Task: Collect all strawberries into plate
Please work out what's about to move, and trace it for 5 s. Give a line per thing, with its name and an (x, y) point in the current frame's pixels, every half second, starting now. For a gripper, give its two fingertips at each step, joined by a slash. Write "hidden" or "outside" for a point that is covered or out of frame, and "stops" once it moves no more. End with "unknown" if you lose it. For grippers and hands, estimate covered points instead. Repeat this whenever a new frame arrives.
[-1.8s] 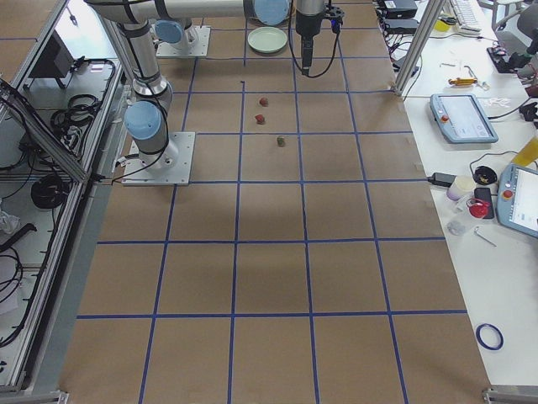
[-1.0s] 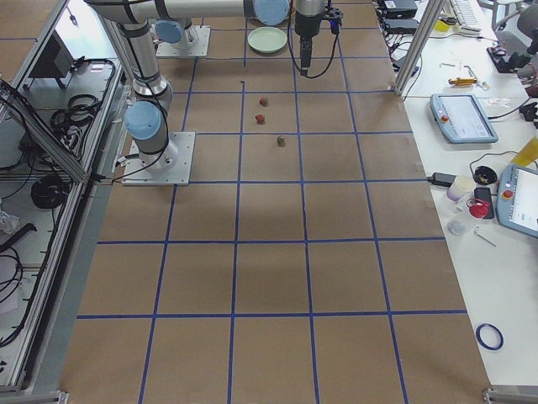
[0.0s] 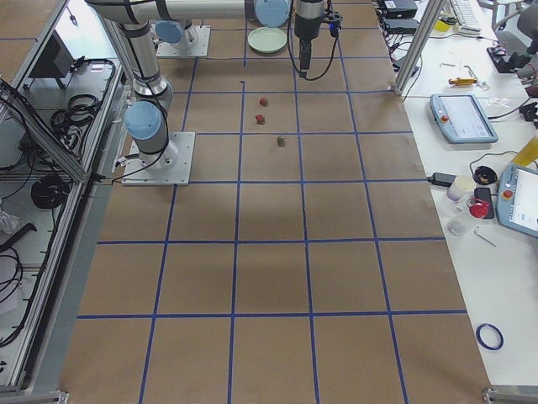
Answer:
dark greenish-red strawberry: (281, 141) (281, 141) (281, 141) (281, 141) (281, 141) (287, 128) (297, 107) (286, 87) (282, 79) hidden hidden
robot's right gripper: (302, 61)/(303, 77) (299, 86)/(300, 101) (290, 115)/(290, 130) (281, 126)/(283, 141) (280, 132)/(282, 144) (285, 133)/(286, 139) (297, 99)/(298, 105) (284, 77)/(285, 83) (278, 75)/(279, 82) (277, 75)/(280, 88) (271, 100)/(273, 114)

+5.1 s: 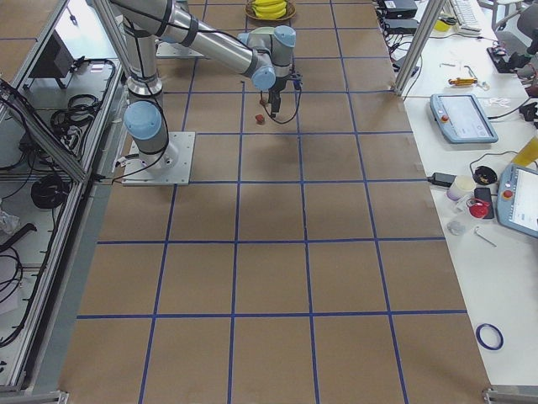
red strawberry: (260, 119) (264, 114) (268, 110) (271, 106) (269, 87) hidden hidden hidden hidden hidden (266, 81)
robot's right gripper: (270, 103)/(272, 116) (262, 110)/(263, 124) (260, 115)/(260, 123) (270, 105)/(270, 110) (272, 78)/(272, 83) (265, 78)/(265, 83) (268, 76)/(269, 87) (265, 92)/(266, 105) (262, 93)/(261, 106) (262, 96)/(261, 106) (268, 93)/(268, 98)

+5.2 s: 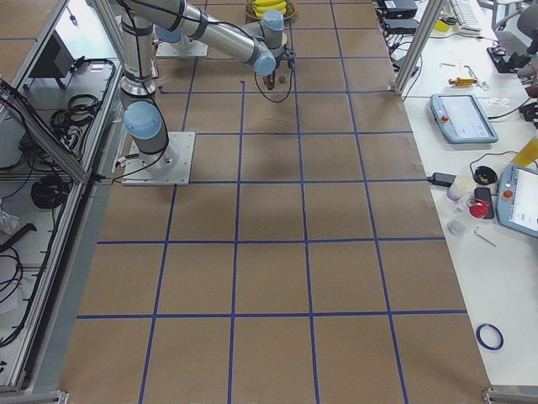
red strawberry: (270, 87) (270, 82) (270, 77) (270, 75) (270, 75) (270, 75) (270, 75) (270, 75) (270, 75) (269, 72) (268, 61)
robot's left gripper: outside outside outside outside outside outside/(283, 5) (288, 23)/(289, 34) (280, 51)/(281, 63) (277, 61)/(278, 72) (276, 67)/(276, 75) (276, 68)/(277, 72)
robot's right gripper: (270, 85)/(270, 90) (270, 65)/(270, 70) (268, 70)/(268, 75) (283, 65)/(281, 76) (298, 63)/(295, 77) (301, 49)/(298, 64) stops

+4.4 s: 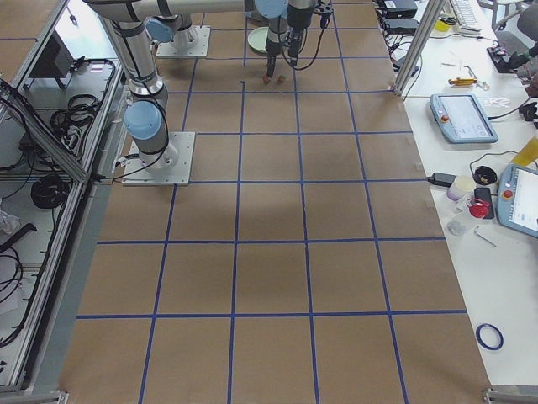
dark greenish-red strawberry: (282, 79) (282, 79) (282, 79) (282, 79) (282, 79) (282, 79) (282, 79) (281, 77) (274, 62) (268, 48) (263, 39)
red strawberry: (270, 75) (268, 64) (266, 53) (265, 41) (265, 44) stops
robot's left gripper: (276, 65)/(277, 75) (276, 69)/(276, 73) (276, 52)/(276, 56) (271, 37)/(270, 41) (277, 36)/(276, 47) (289, 51)/(291, 63) (289, 67)/(291, 78) (291, 71)/(291, 76) (286, 50)/(286, 54) (273, 33)/(271, 38) (275, 33)/(272, 44)

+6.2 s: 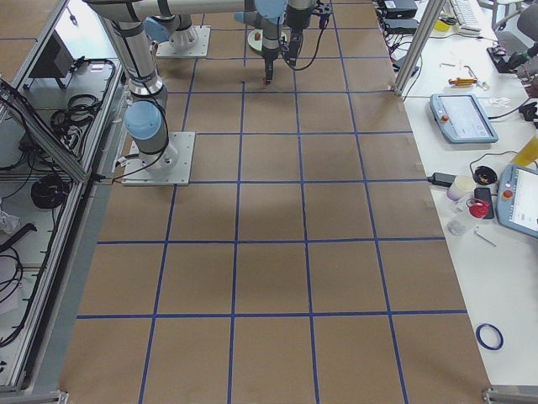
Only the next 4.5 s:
red strawberry: (266, 81) (267, 79) (267, 62) (267, 43) (273, 39) stops
robot's left gripper: (275, 69)/(276, 81) (276, 74)/(276, 79) (278, 47)/(278, 52) (272, 33)/(271, 38) (284, 27)/(283, 38) (291, 8)/(291, 20) outside/(288, 4) outside outside outside

